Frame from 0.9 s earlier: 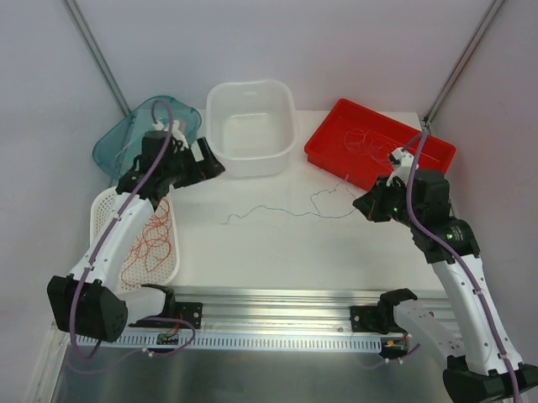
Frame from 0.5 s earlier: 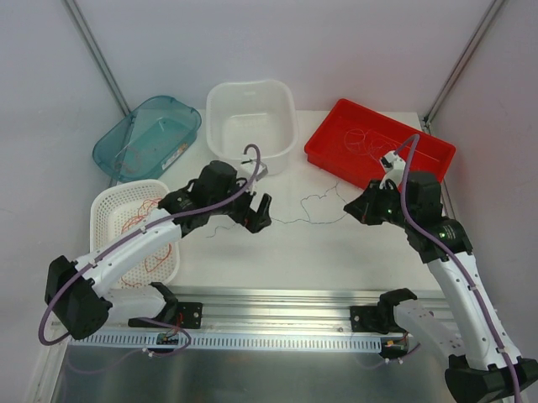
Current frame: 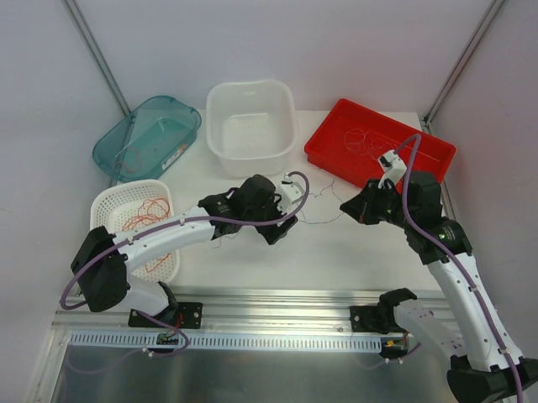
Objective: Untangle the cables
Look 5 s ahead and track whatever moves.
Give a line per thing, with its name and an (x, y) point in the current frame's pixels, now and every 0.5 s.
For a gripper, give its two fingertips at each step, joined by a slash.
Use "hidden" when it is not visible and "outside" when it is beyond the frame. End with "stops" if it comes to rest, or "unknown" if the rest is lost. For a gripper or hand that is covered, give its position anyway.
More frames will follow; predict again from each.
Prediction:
thin dark purple cable: (290, 216) (291, 213) (283, 211) (274, 199) (268, 146) (265, 131) (262, 139) (259, 140) stops
robot's left gripper: (273, 215)/(286, 234) (277, 214)/(277, 214) (276, 183)/(277, 183) (268, 169)/(268, 169) (251, 118)/(252, 118) (244, 78)/(245, 78) (228, 108)/(252, 101) (194, 130)/(223, 124) (125, 205)/(159, 200) (92, 265)/(127, 257) (87, 278)/(121, 265)
robot's right gripper: (342, 206)/(342, 206) (339, 214)/(339, 214) (306, 227)/(306, 227) (293, 217)/(313, 215) (325, 218)/(350, 207) (335, 225)/(362, 213) (338, 225)/(367, 214) (364, 225)/(398, 218) (406, 233)/(444, 234) (439, 254)/(476, 259) (440, 258)/(477, 263)

